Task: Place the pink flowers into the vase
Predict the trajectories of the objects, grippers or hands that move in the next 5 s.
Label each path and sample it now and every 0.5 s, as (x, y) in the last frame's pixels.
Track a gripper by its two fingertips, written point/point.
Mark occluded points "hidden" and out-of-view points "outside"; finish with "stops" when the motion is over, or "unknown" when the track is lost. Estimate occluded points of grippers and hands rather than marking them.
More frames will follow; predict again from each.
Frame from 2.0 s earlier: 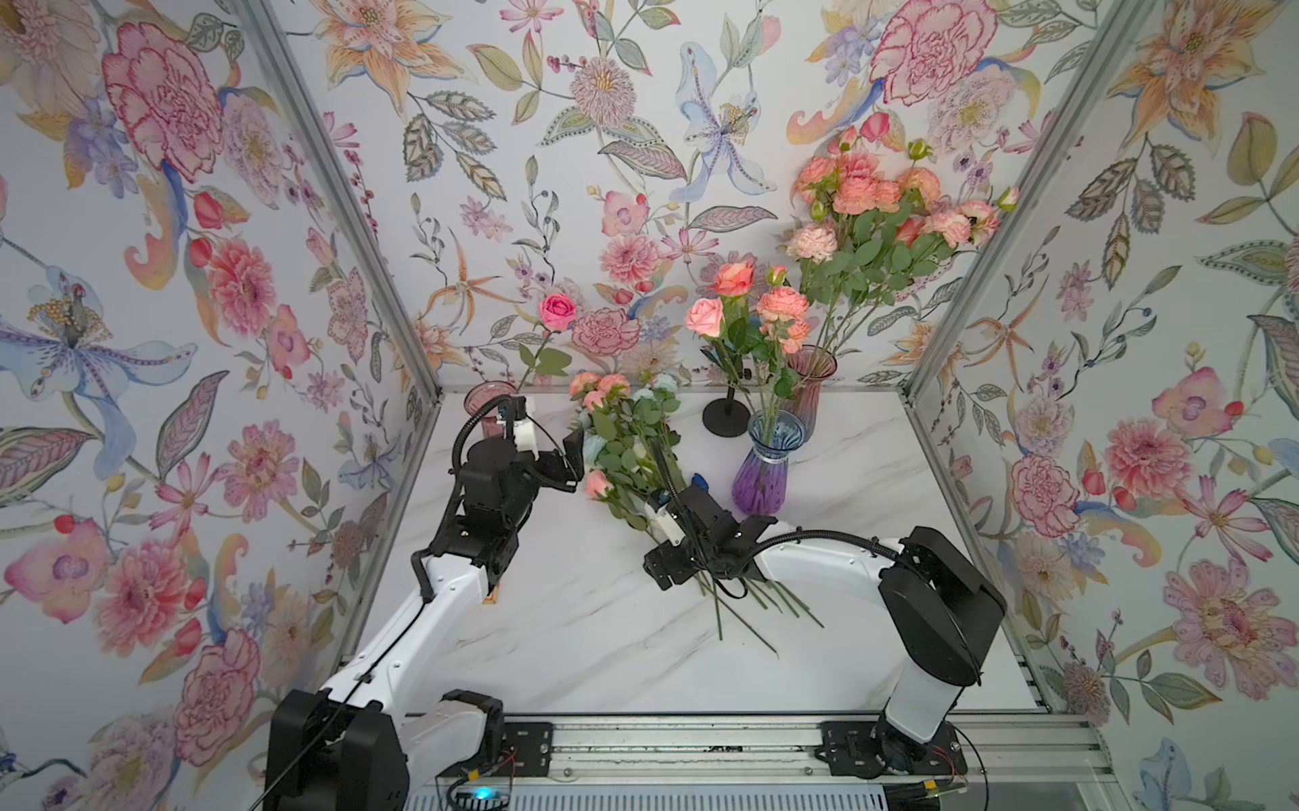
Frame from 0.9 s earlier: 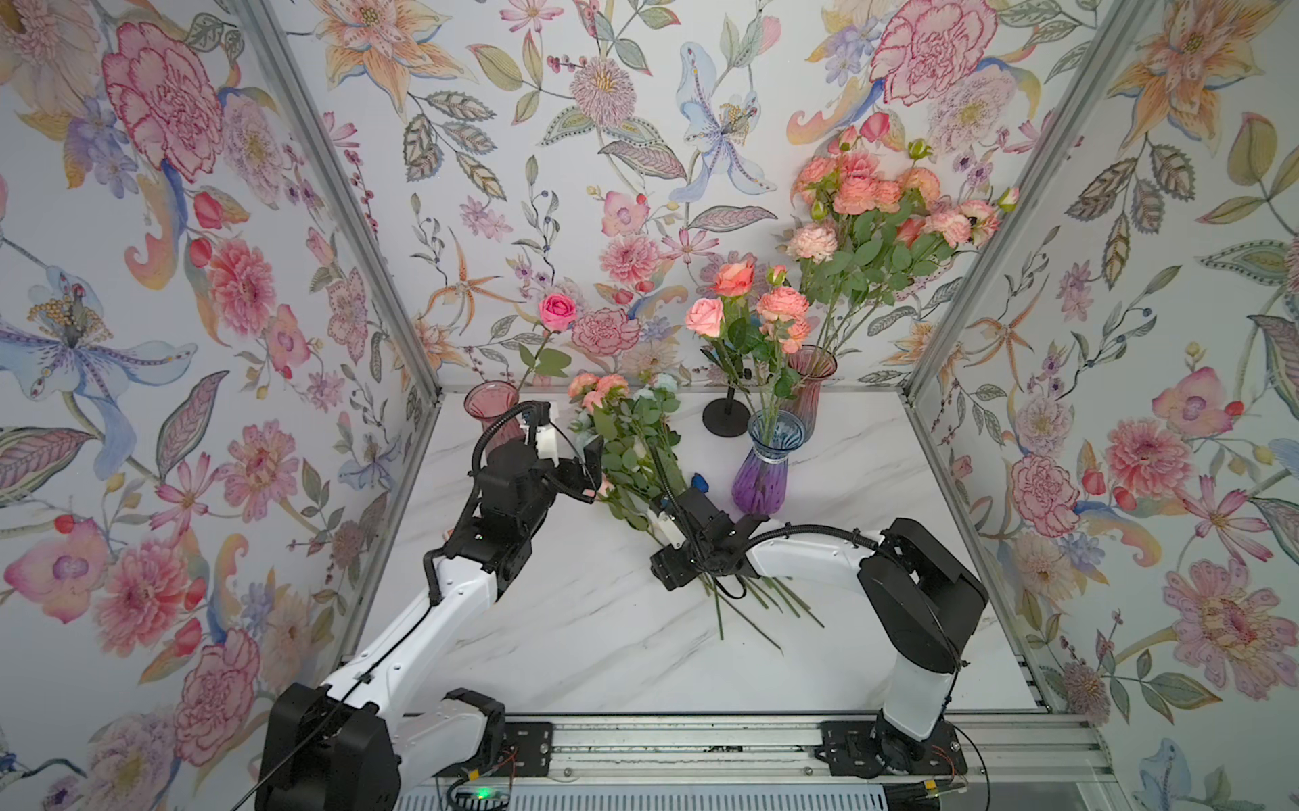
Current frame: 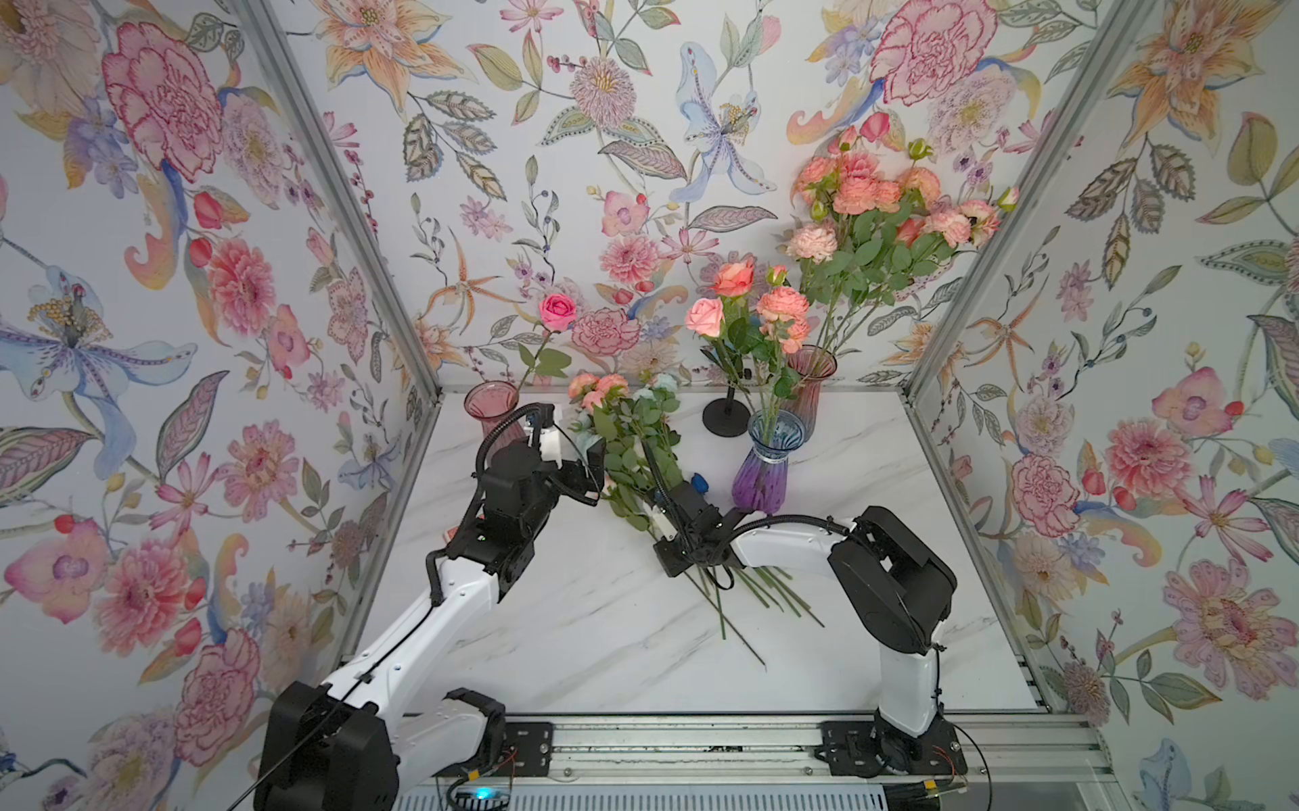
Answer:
pale pink rose: (662, 545) (658, 527) (654, 487) (651, 468) (648, 450) (646, 447) (644, 449) (645, 449) (645, 446) (627, 428) (555, 350)
robot's left gripper: (554, 436)/(605, 442) (553, 434)/(604, 440) (562, 432)/(612, 441) (598, 431)/(636, 439) (627, 440)/(646, 442) (639, 442)/(651, 444) (644, 442)/(649, 443) (648, 444)/(648, 444) (649, 445)/(649, 445) (631, 427)/(632, 427) (578, 365)/(579, 365)
robot's right gripper: (664, 552)/(665, 551) (655, 532)/(656, 531) (658, 492)/(659, 492) (665, 467)/(666, 467) (661, 458)/(663, 458) (655, 462)/(656, 461) (649, 467)/(650, 466) (649, 467)/(650, 466) (644, 469)/(658, 461) (660, 495)/(707, 468) (680, 503)/(727, 480)

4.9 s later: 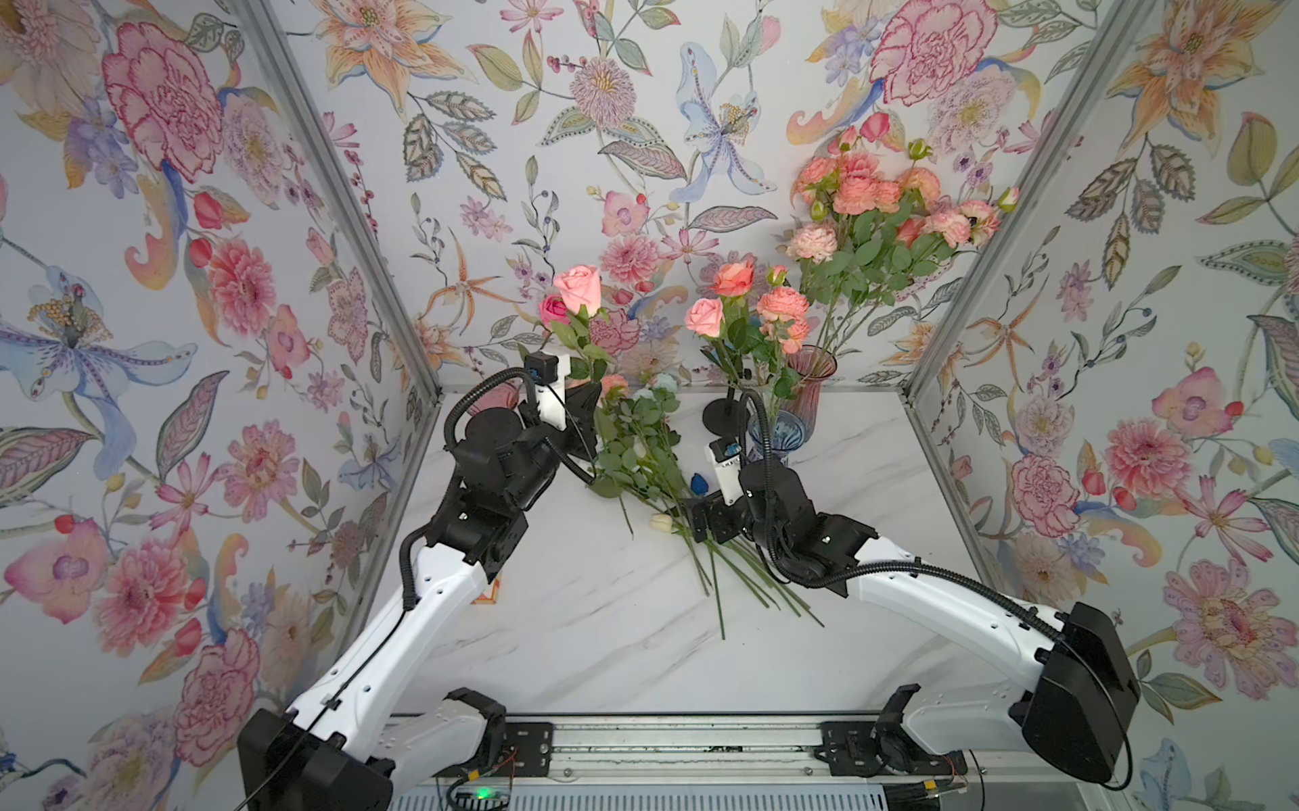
pale pink rose: (591, 371) (414, 268) (386, 217) (445, 266) (463, 302) (469, 316) (459, 326) stops
robot's left gripper: (600, 385)/(600, 386) (438, 306)/(439, 306) (397, 256)/(399, 256) (446, 286)/(447, 285) (465, 323)/(467, 323) (472, 338)/(473, 337) (472, 347)/(481, 346) (480, 364)/(496, 363) (470, 368)/(504, 365) (453, 403)/(506, 392) (512, 408)/(565, 401)
robot's right gripper: (681, 502)/(728, 479) (670, 507)/(716, 483) (663, 517)/(707, 492) (658, 522)/(700, 498) (646, 501)/(685, 471) (621, 495)/(658, 458) (620, 500)/(657, 462) (626, 507)/(663, 468) (640, 507)/(678, 469) (646, 521)/(686, 490) (670, 518)/(701, 504)

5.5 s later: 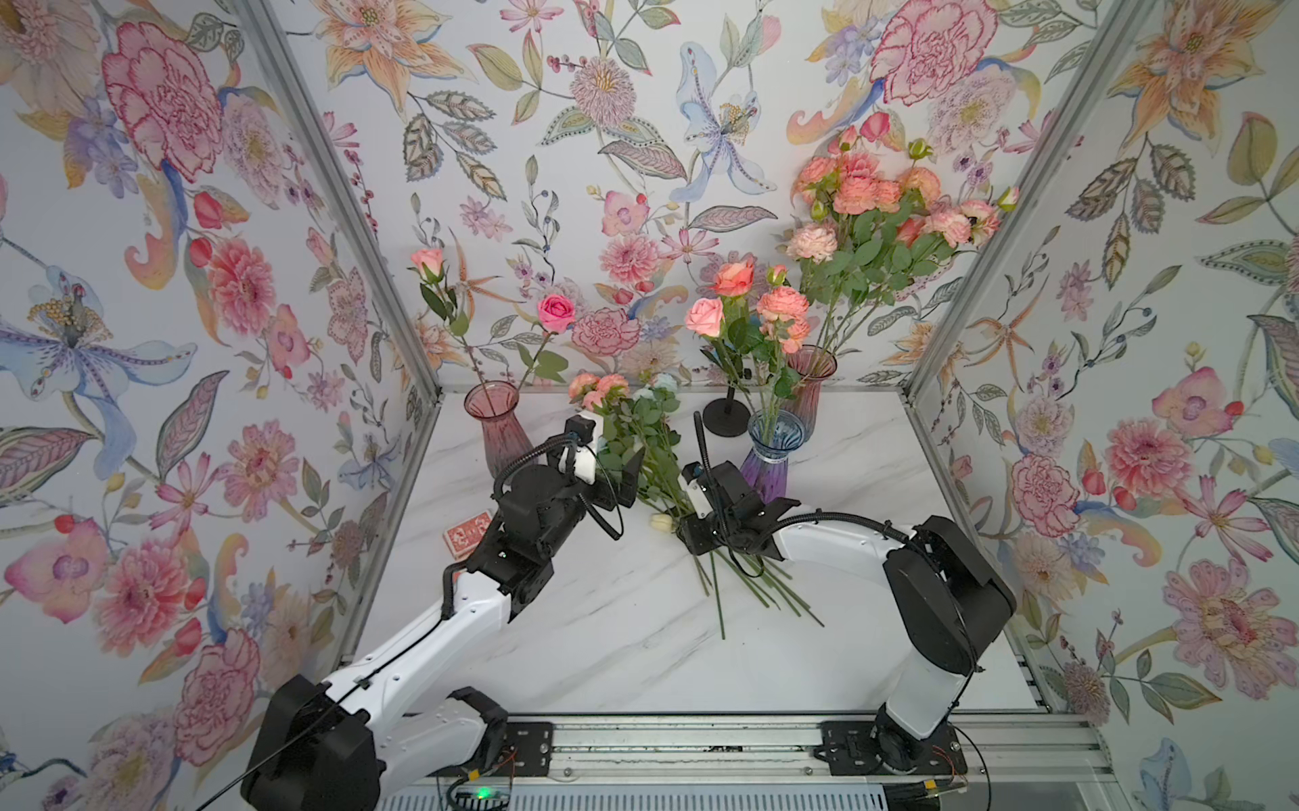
coral pink double-bloom flower: (647, 452) (647, 452) (647, 452) (643, 441) (639, 428) (637, 412) (634, 399) (632, 391) (631, 389) (633, 385) (637, 373)
robot's left gripper: (594, 431)/(645, 451) (609, 435)/(660, 460) (611, 436)/(662, 461) (605, 435)/(657, 458) (601, 437)/(653, 457) (599, 429)/(647, 439) (633, 429)/(666, 426) (653, 425)/(676, 420) (659, 413)/(674, 409) (664, 413)/(671, 411) (670, 410)/(671, 410)
robot's right gripper: (678, 533)/(696, 525) (682, 528)/(694, 524) (682, 529)/(687, 528) (685, 522)/(687, 521) (687, 498)/(688, 497) stops

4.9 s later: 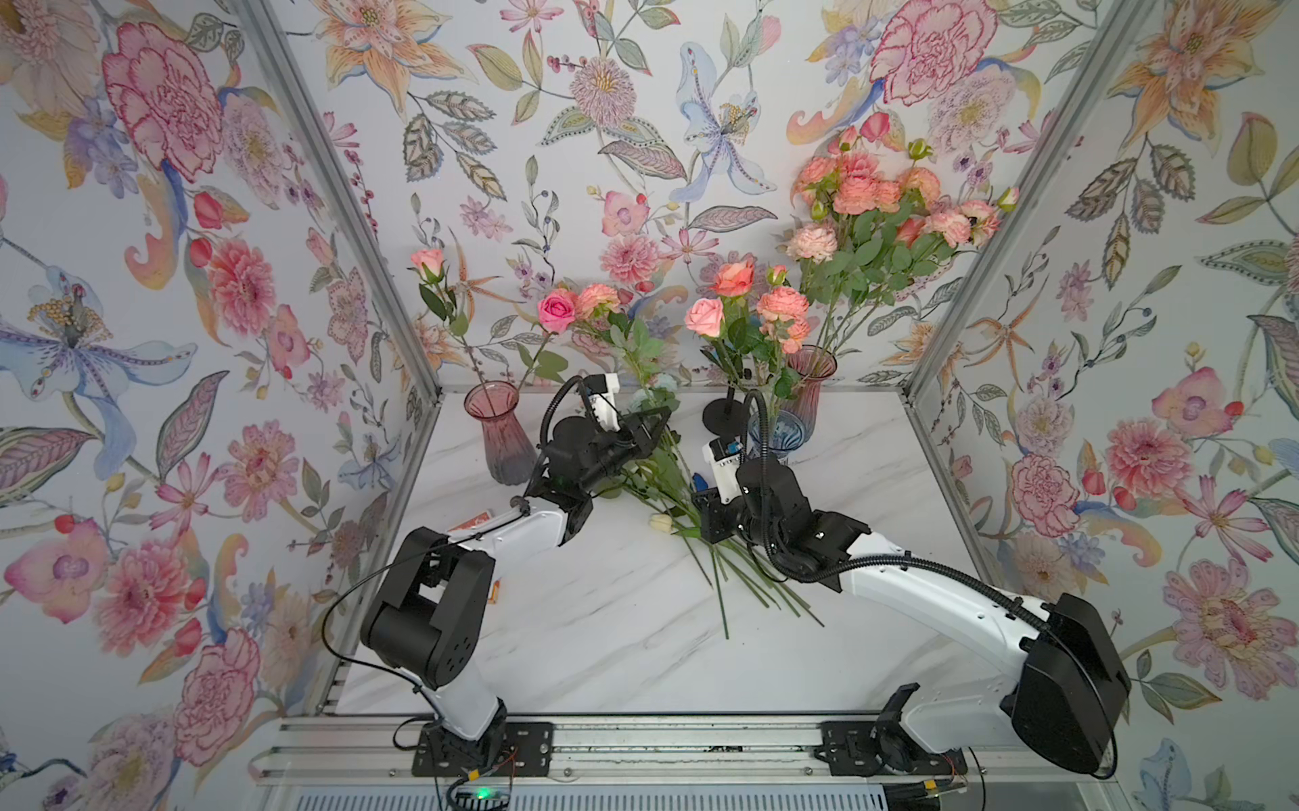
coral pink double-bloom flower: (635, 377) (643, 363) (647, 357) (647, 321) (639, 249) (502, 168) (405, 165) (349, 188) (352, 204) (393, 241) (430, 272)
robot's left gripper: (667, 411)/(669, 411) (674, 408)/(674, 408) (671, 411)/(672, 411) (668, 392)/(668, 392) (659, 345)/(659, 346) (550, 297)/(551, 297) (451, 298)/(453, 298) (429, 289)/(431, 289) (431, 280)/(433, 280) (457, 305)/(458, 305) (480, 338)/(481, 338)
robot's right gripper: (693, 497)/(694, 497) (691, 498)/(693, 497) (685, 504)/(704, 497) (678, 506)/(723, 490) (677, 507)/(723, 490) (663, 515)/(707, 492) (632, 526)/(672, 491) (600, 535)/(634, 489) (595, 531)/(626, 486) (599, 523)/(630, 481) (598, 520)/(629, 479)

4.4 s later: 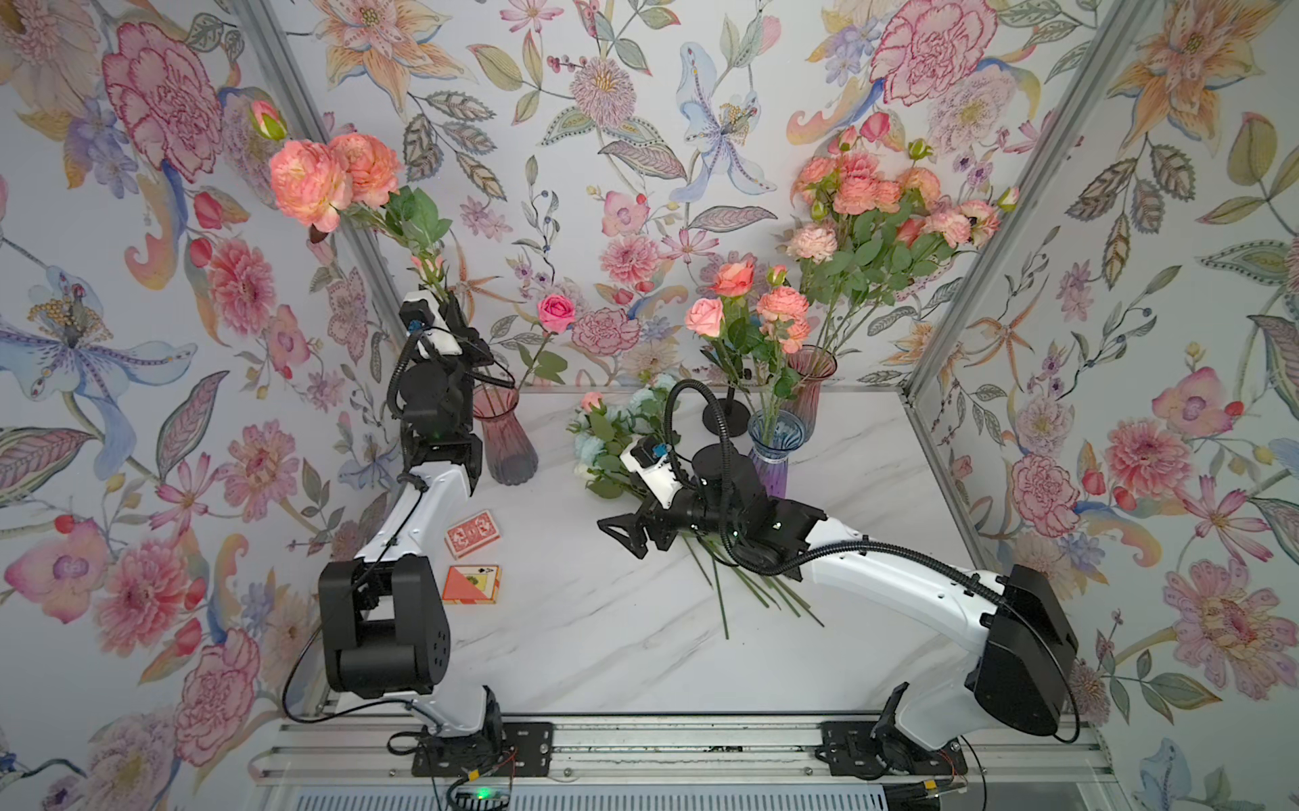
coral pink double-bloom flower: (388, 237) (425, 268) (445, 286) (441, 296) (450, 291) stops
robot's left gripper: (452, 299)/(453, 299) (478, 334)/(480, 334) (488, 358)/(489, 358) (488, 360)/(491, 360) (491, 377)/(504, 376) (489, 386)/(509, 384) (482, 394)/(506, 391) (464, 386)/(495, 382) (522, 399)/(579, 406) (581, 434)/(635, 455) (586, 436)/(641, 459)
robot's right gripper: (599, 524)/(630, 481) (597, 520)/(628, 478) (600, 522)/(631, 481) (608, 520)/(640, 480) (621, 524)/(653, 483) (624, 525)/(656, 485) (625, 525)/(658, 486) (625, 526)/(662, 491) (651, 530)/(690, 512) (659, 539)/(685, 529) (676, 549)/(695, 542)

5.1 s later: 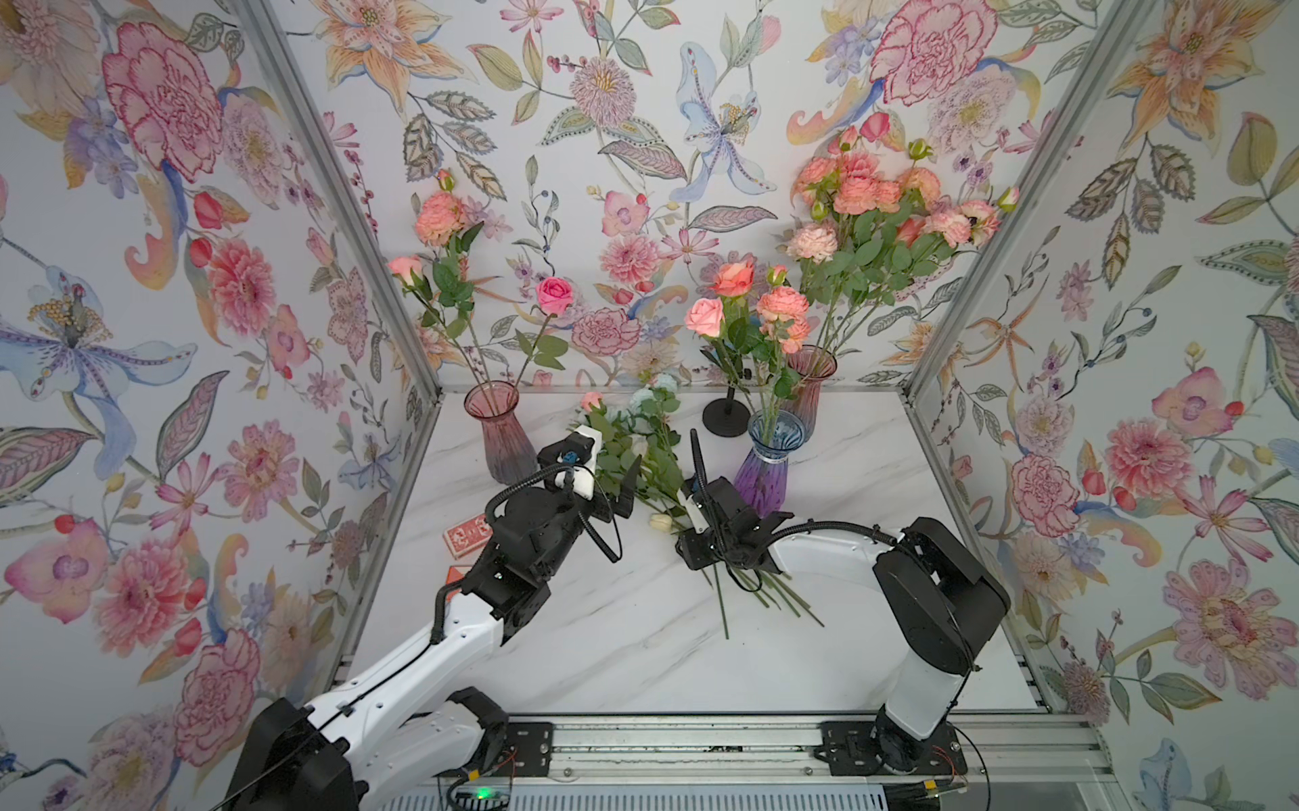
small pink rosebud: (656, 481) (656, 481) (656, 481) (645, 457) (634, 430) (631, 408) (641, 412) (640, 407) (643, 399) (651, 393) (658, 391)
robot's left gripper: (587, 436)/(641, 459) (589, 438)/(642, 460) (588, 439)/(642, 460) (583, 438)/(638, 458) (568, 440)/(619, 445) (624, 436)/(651, 433) (652, 441)/(666, 438) (662, 438)/(670, 436) (669, 438)/(673, 438) (677, 438)/(677, 438) (680, 432)/(681, 432)
robot's right gripper: (677, 549)/(694, 542) (682, 554)/(691, 551) (685, 551)/(687, 551) (678, 535)/(680, 535) (674, 516)/(675, 515) (679, 510)/(681, 509) (688, 518)/(690, 517) (686, 516)/(688, 516) (684, 518)/(686, 517) (682, 519)/(683, 518) (679, 526)/(695, 520)

